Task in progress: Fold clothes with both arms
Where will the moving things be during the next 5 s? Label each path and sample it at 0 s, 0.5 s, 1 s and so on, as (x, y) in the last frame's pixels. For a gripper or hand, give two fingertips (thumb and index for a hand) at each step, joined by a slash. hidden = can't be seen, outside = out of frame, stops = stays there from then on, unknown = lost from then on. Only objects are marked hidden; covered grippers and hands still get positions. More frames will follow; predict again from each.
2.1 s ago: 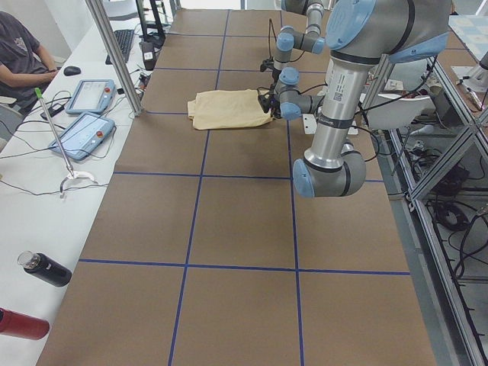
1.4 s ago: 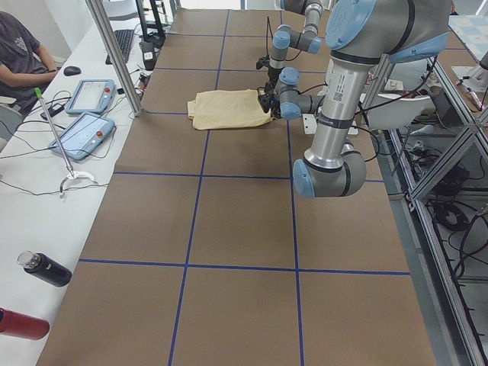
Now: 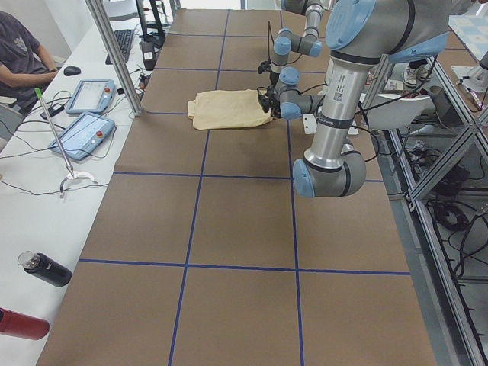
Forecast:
pale yellow shirt: (230, 109) (230, 109) (230, 109) (230, 109) (230, 109) (231, 109) (233, 108) (240, 108) (246, 108) (239, 109) (234, 110)
robot's left gripper: (272, 116)/(272, 116) (272, 116)/(271, 116) (272, 116)/(272, 116) (272, 116)/(272, 116) (272, 116)/(272, 116) (272, 116)/(272, 115) (274, 113)/(274, 113) (286, 109)/(286, 109) (288, 108)/(288, 108) (265, 106)/(265, 106) (243, 106)/(243, 106)
robot's right gripper: (270, 101)/(277, 93) (270, 102)/(277, 94) (271, 101)/(276, 96) (271, 100)/(275, 96) (271, 98)/(271, 97) (270, 96)/(271, 96) (271, 93)/(272, 93) (284, 93)/(284, 93) (282, 91)/(282, 90) (264, 83)/(264, 83) (243, 80)/(244, 80)

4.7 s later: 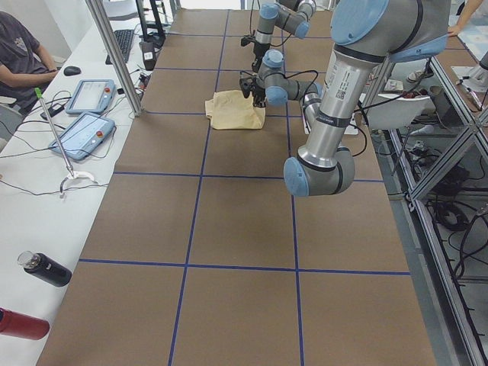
pale yellow shirt: (236, 109) (233, 110) (230, 111) stops
robot's left gripper: (254, 106)/(254, 106) (237, 107)/(237, 106) (230, 107)/(230, 107) (226, 107)/(225, 106) (219, 109)/(219, 108) (217, 111)/(217, 111) (217, 108)/(217, 107) (216, 110)/(214, 107) (207, 118)/(203, 104) (204, 126)/(200, 112) (204, 129)/(200, 115)
robot's right gripper: (255, 80)/(256, 80) (235, 82)/(235, 82) (223, 84)/(224, 84) (217, 86)/(217, 86) (214, 85)/(214, 85) (211, 88)/(212, 88) (211, 89)/(211, 89) (209, 90)/(213, 87) (208, 89)/(215, 84) (224, 98)/(227, 90) (232, 105)/(231, 94)

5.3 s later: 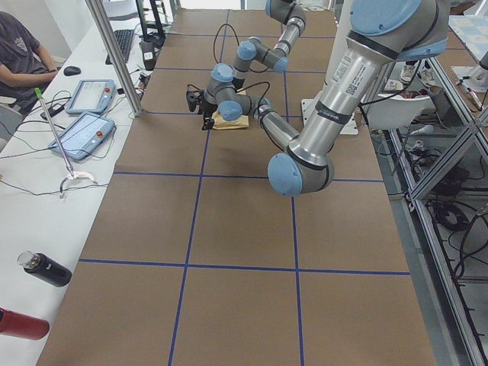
robot's left gripper: (204, 129)/(200, 115) (204, 130)/(200, 115) (203, 129)/(199, 115) (200, 127)/(197, 113) (198, 127)/(194, 112) (198, 127)/(194, 112) (198, 126)/(194, 112) (198, 127)/(194, 112) (198, 127)/(194, 112) (199, 124)/(195, 107) (210, 122)/(210, 104)
robot's right gripper: (229, 109)/(228, 98) (223, 112)/(222, 102) (210, 114)/(210, 103) (203, 115)/(203, 104) (200, 116)/(200, 105) (202, 111)/(203, 100) (209, 109)/(209, 98) (204, 112)/(204, 101) (201, 112)/(201, 101) (193, 101)/(193, 91) (194, 68)/(194, 58)

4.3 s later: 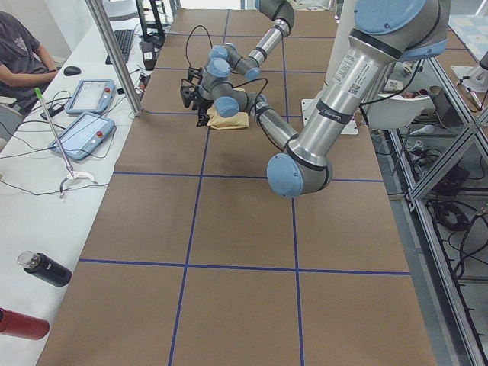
robot's left gripper: (198, 126)/(194, 111) (204, 122)/(202, 104) (213, 127)/(214, 108) (193, 147)/(199, 130) (161, 195)/(175, 176) (165, 233)/(180, 211) (193, 264)/(206, 240) (203, 274)/(214, 248) (206, 267)/(216, 242) stops
robot's right gripper: (197, 108)/(197, 97) (192, 84)/(193, 74) (202, 45)/(200, 35) (210, 17)/(208, 9) (216, 9)/(214, 1) (224, 9)/(225, 2) (236, 12)/(237, 6) (242, 15)/(244, 9) (242, 15)/(244, 10) (240, 12)/(243, 6) (242, 11)/(245, 6)

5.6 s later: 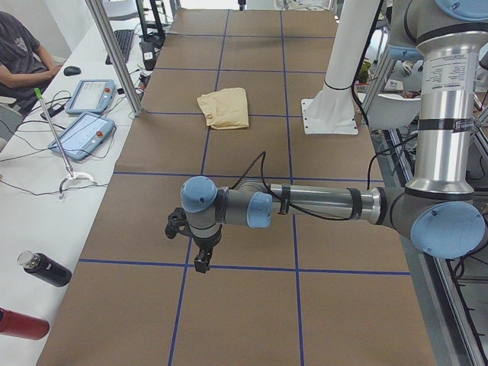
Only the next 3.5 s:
human hand on the left: (58, 67)/(63, 66) (63, 60)/(69, 63) (67, 63)/(74, 66) (71, 66)/(79, 69) stops

